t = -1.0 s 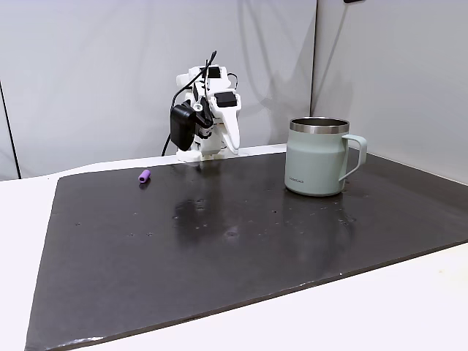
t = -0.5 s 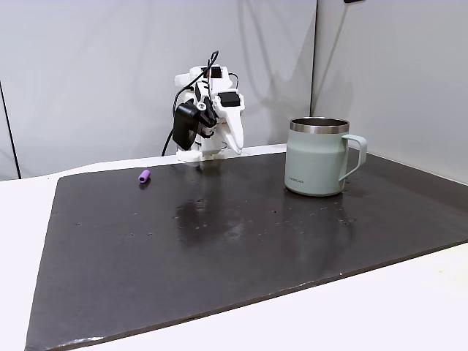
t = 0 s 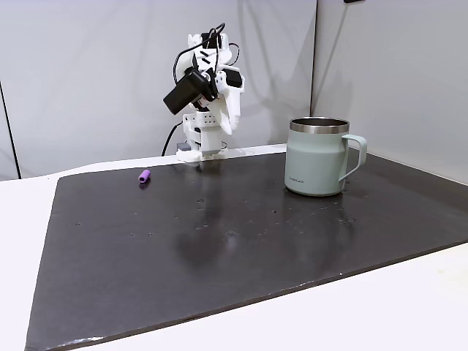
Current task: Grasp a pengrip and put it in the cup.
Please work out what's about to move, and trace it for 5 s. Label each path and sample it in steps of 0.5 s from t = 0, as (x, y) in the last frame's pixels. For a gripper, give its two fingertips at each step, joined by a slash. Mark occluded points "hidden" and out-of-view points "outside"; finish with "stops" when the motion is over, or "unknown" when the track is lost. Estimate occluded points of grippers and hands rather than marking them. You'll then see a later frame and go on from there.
purple pen grip: (145, 176) (145, 176) (145, 176) (145, 176) (145, 176) (148, 177) (145, 176) (151, 156) (182, 123) (255, 100) (303, 113)
white robot gripper: (229, 134)/(234, 129) (195, 121)/(203, 119) (168, 150)/(180, 148) (155, 162)/(174, 162) (141, 174)/(167, 176) (139, 180)/(161, 183) (138, 179)/(150, 181) (144, 159)/(152, 161) (176, 126)/(183, 127) (249, 102)/(258, 103) (298, 116)/(309, 116)

